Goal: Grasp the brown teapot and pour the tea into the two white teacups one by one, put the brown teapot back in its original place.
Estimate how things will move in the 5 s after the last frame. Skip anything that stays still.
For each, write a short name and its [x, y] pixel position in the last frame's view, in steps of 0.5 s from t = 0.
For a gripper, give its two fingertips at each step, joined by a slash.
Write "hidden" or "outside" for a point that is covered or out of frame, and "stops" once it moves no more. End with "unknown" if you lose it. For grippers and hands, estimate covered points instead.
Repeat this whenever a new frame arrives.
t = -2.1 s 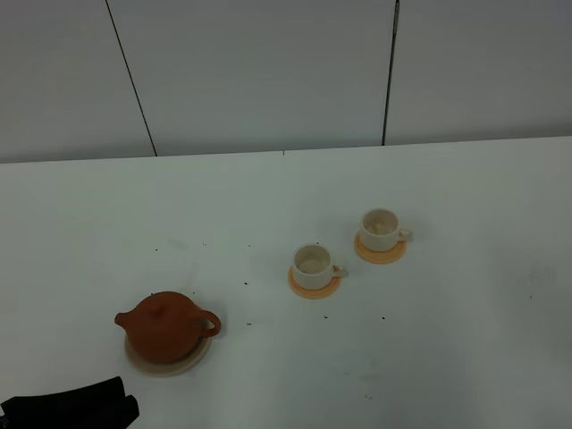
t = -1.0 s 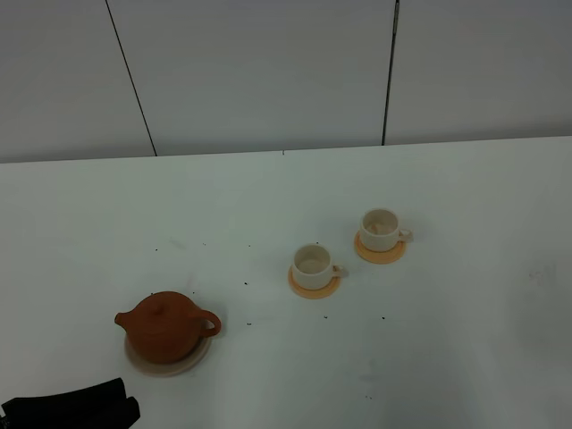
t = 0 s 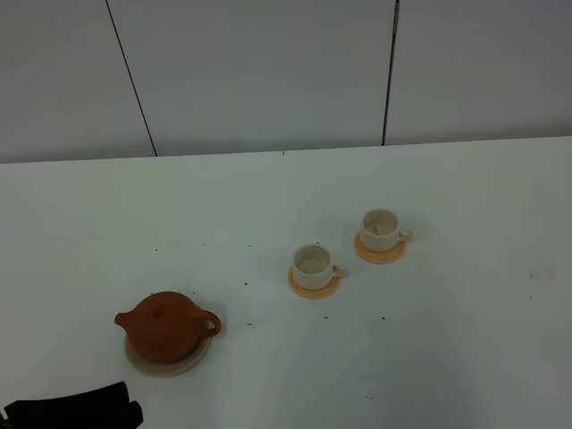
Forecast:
left gripper: [125, 391]/[139, 411] [127, 392]/[141, 413] [127, 393]/[141, 414] [126, 392]/[141, 413] [117, 379]/[132, 398] [78, 331]/[96, 347] outside [45, 265]/[45, 279] [71, 225]/[67, 240] [102, 205]/[96, 221] [137, 209]/[136, 226]

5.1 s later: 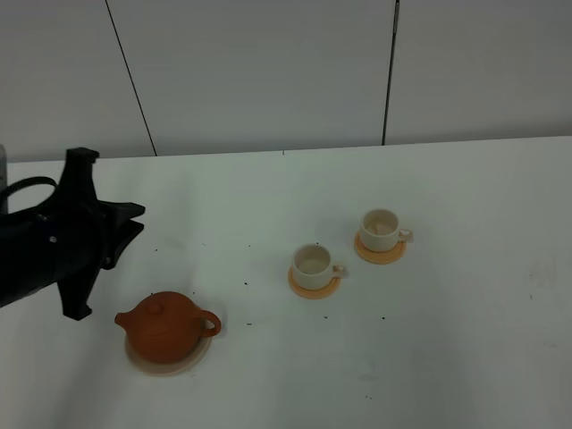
left gripper: [143, 210]/[142, 227] [167, 192]/[164, 209] [172, 184]/[164, 198] [180, 184]/[172, 181] [189, 184]/[185, 171] [196, 223]/[198, 210] [177, 211]/[184, 200] [165, 250]/[171, 236] [156, 278]/[165, 269] [168, 288]/[178, 280] [202, 289]/[212, 279]

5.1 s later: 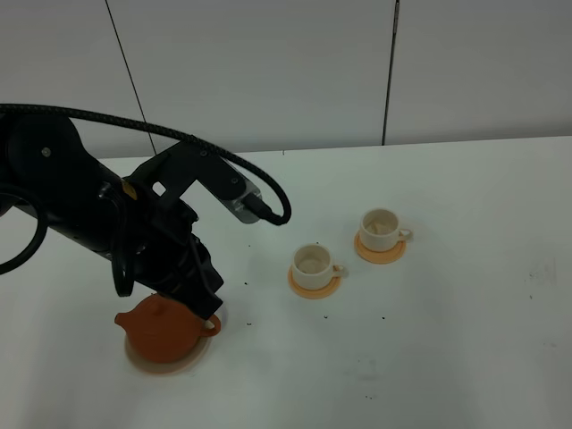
left gripper: [211, 290]/[220, 280] [226, 290]/[234, 281] [228, 290]/[236, 281] [235, 261]/[236, 260] [241, 232]/[235, 240] [245, 204]/[235, 219] [234, 198]/[228, 216] [208, 266]/[207, 284] [197, 276]/[199, 294] [197, 280]/[198, 302] [189, 298]/[185, 323]

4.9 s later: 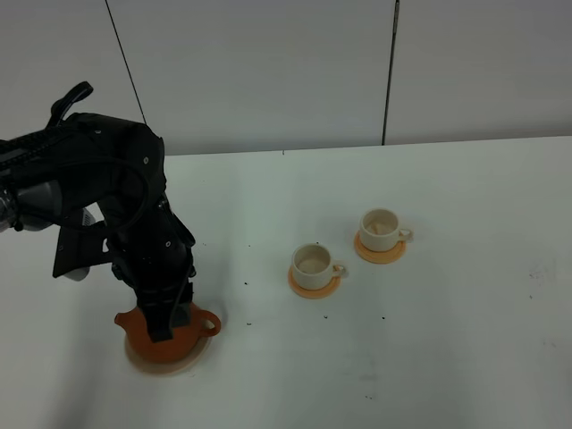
left gripper: [189, 298]/[185, 323] [192, 301]/[188, 326] [201, 292]/[197, 316] [211, 304]/[206, 328] [210, 304]/[204, 328] [211, 304]/[205, 327] [213, 304]/[206, 326] [214, 304]/[206, 325] [214, 305]/[207, 326] stops

